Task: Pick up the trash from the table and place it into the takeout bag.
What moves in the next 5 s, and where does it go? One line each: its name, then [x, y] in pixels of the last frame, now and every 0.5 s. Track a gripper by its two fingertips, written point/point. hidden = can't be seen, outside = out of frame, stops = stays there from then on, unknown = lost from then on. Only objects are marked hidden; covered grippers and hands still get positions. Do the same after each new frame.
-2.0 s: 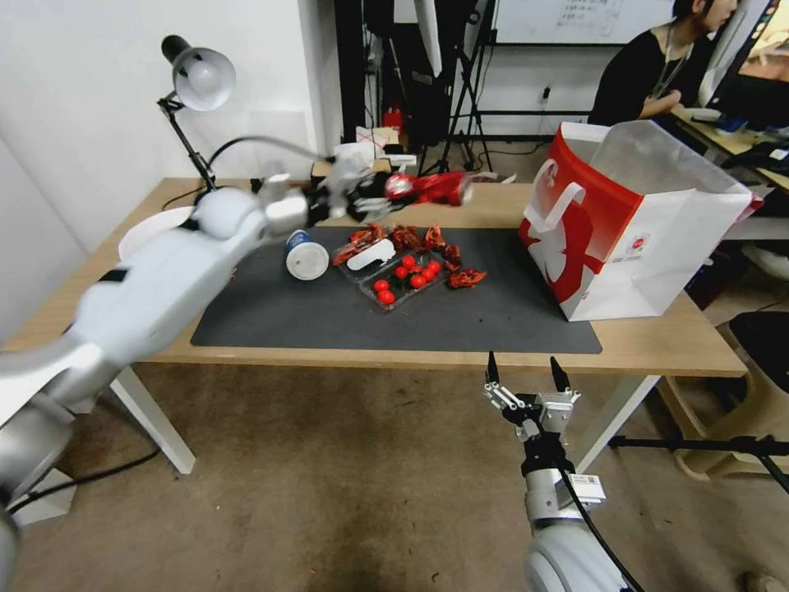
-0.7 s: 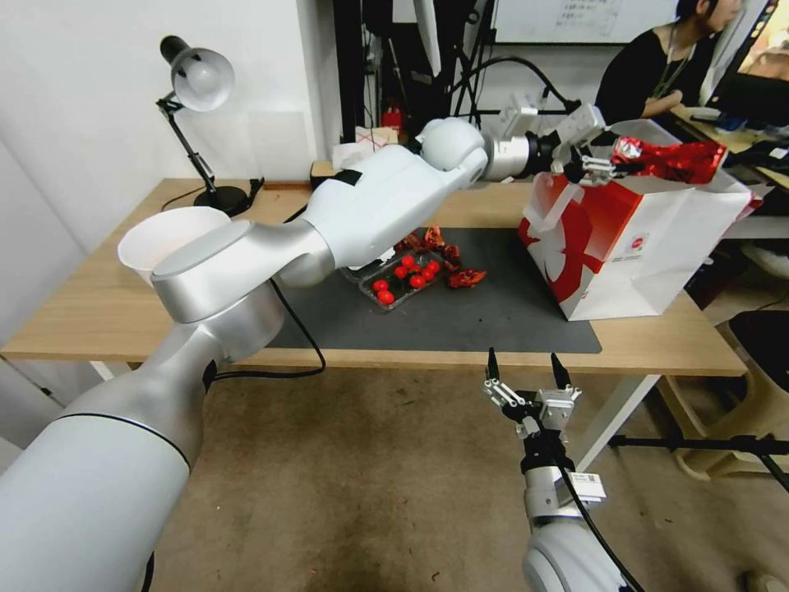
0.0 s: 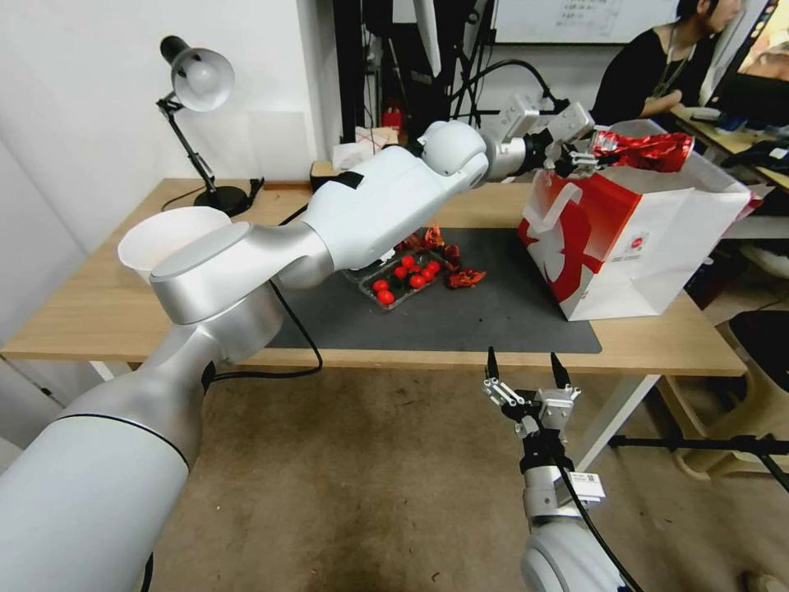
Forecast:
robot's left gripper: [613, 138]/[628, 163] [599, 120]/[628, 160] [563, 79]/[603, 117] [425, 118]/[460, 147] [357, 149]/[395, 174] [301, 161]/[345, 182] [218, 231]/[271, 243] [187, 323]/[246, 331] [194, 345]/[252, 353] [221, 333]/[277, 342] [251, 293]/[303, 299]

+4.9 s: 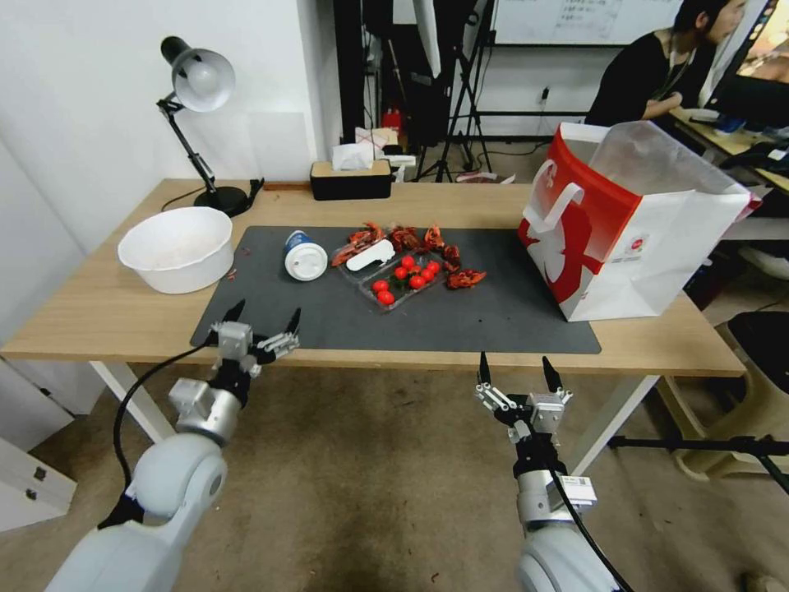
blue and white paper cup: [304, 255] [304, 255] [304, 255] [304, 255] [304, 255] [304, 254] [297, 250] [388, 182] [478, 113] [604, 91] [670, 109]
robot's left gripper: [248, 298]/[301, 305] [265, 278]/[314, 280] [274, 260]/[321, 255] [277, 261]/[323, 254] [282, 258]/[327, 251] [291, 261]/[328, 254] [292, 258]/[321, 253] [358, 185]/[387, 187] [468, 122]/[499, 134] [572, 95]/[607, 112] [636, 97]/[673, 117]
robot's right gripper: [544, 356]/[485, 352] [545, 355]/[486, 350] [547, 354]/[487, 349] [549, 354]/[489, 349] [550, 354]/[490, 349] [551, 354]/[491, 348] [551, 354]/[491, 348] [552, 355]/[492, 349] [561, 352]/[500, 345] stops

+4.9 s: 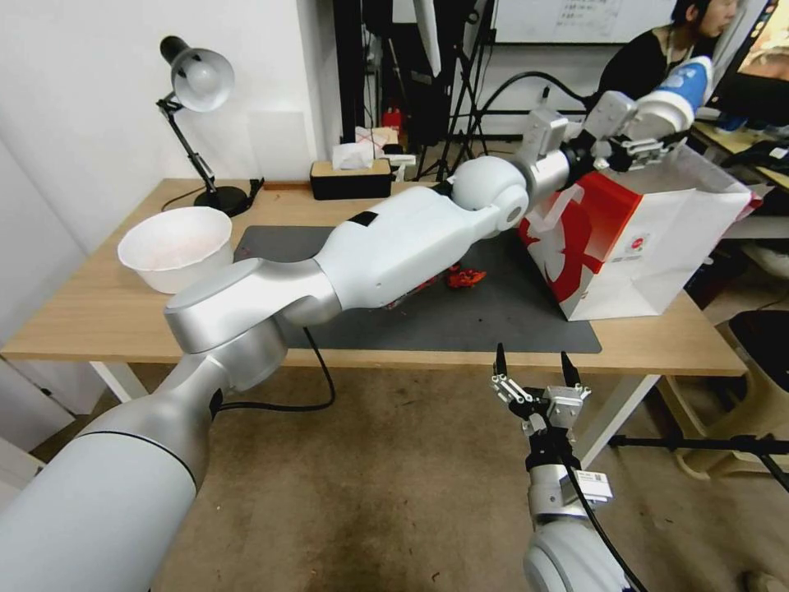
blue and white paper cup: [671, 102] [666, 134] hidden hidden hidden hidden hidden hidden hidden hidden hidden
robot's left gripper: [620, 92]/[657, 110] [645, 134]/[686, 160] [623, 121]/[680, 155] [536, 97]/[590, 118] [411, 129]/[458, 142] [350, 161]/[395, 172] [293, 191]/[340, 203] [256, 251]/[307, 262] [207, 300]/[263, 306] [182, 333]/[240, 335] [182, 346]/[241, 349]

